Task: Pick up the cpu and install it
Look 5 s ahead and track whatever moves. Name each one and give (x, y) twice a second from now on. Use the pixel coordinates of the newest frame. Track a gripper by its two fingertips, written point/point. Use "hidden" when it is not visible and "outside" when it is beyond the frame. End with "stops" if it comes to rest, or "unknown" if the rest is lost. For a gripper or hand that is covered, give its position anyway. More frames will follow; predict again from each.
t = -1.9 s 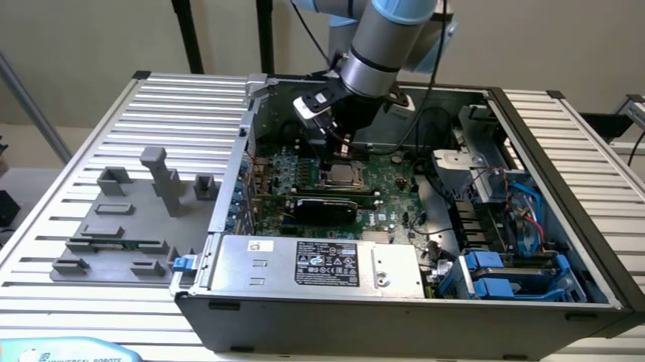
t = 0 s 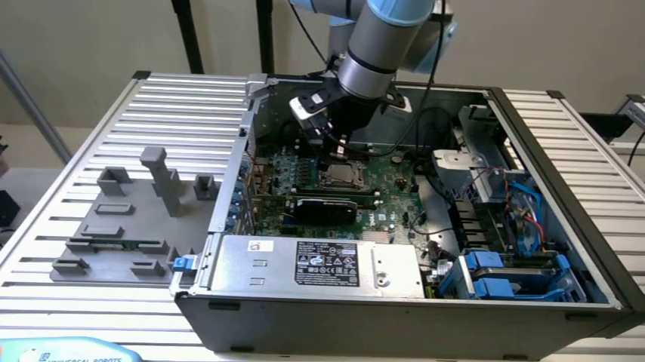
gripper: (322, 170)/(322, 170) (315, 164)/(315, 164) (307, 162)/(307, 162) (300, 162)/(300, 161) (298, 161)/(299, 160) (299, 159)/(299, 159) (300, 158)/(300, 158) (300, 156)/(300, 156) (300, 155)/(300, 154) (300, 152)/(301, 152) (300, 148)/(300, 148)

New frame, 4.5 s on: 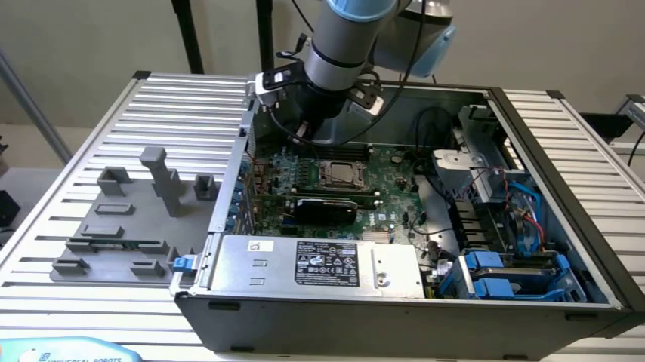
thin metal socket lever: (313, 150) (313, 150) (313, 150) (313, 150) (313, 150) (313, 150) (318, 150) (322, 151) (327, 152) stops
gripper: (300, 152)/(301, 152) (300, 148)/(300, 148) (299, 145)/(299, 145) (297, 142)/(297, 142) (297, 139)/(297, 138) (298, 137)/(298, 137) (301, 137)/(301, 136) (311, 136)/(311, 136) (323, 136)/(323, 136) (329, 139)/(329, 138) (329, 142)/(329, 141)

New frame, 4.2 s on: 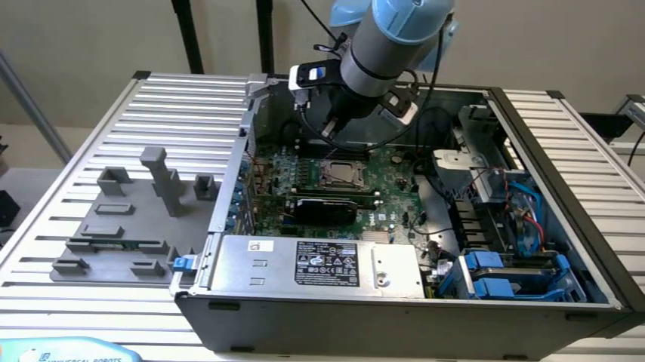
gripper: (328, 137)/(328, 137) (329, 140)/(329, 139) (328, 143)/(328, 143) (325, 147)/(325, 146) (324, 149)/(325, 149) (324, 150)/(324, 150) (324, 151)/(325, 151) (326, 153)/(326, 153) (329, 154)/(329, 154) (333, 155)/(333, 154) (335, 154)/(335, 154)

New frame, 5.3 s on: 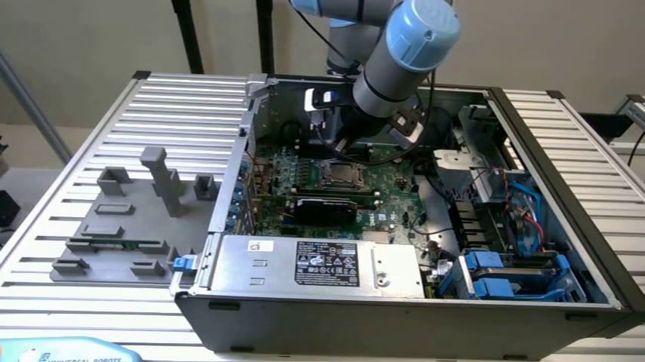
gripper: (336, 154)/(337, 154) (338, 155)/(338, 154) (338, 155)/(338, 155) (337, 155)/(337, 155) (337, 156)/(337, 156) (339, 157)/(339, 157) (342, 157)/(342, 157) (345, 158)/(345, 158) stops

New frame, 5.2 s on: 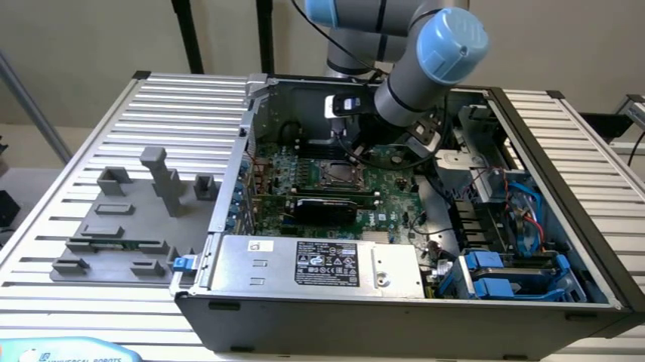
gripper: (348, 160)/(348, 160) (348, 159)/(349, 159) (349, 156)/(349, 156) (349, 157)/(349, 156) (348, 159)/(349, 159) (348, 162)/(348, 162) (348, 165)/(348, 164) (347, 166)/(347, 166) (344, 168)/(344, 167) (339, 169)/(339, 169) (335, 170)/(335, 170)

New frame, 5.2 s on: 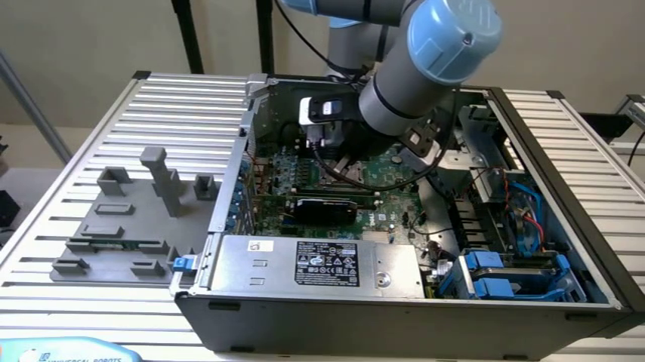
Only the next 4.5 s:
gripper: (334, 171)/(334, 170) (331, 172)/(331, 172) (329, 172)/(329, 172) (325, 174)/(326, 173) (321, 176)/(321, 176) (322, 177)/(322, 177) (318, 179)/(318, 179) stops

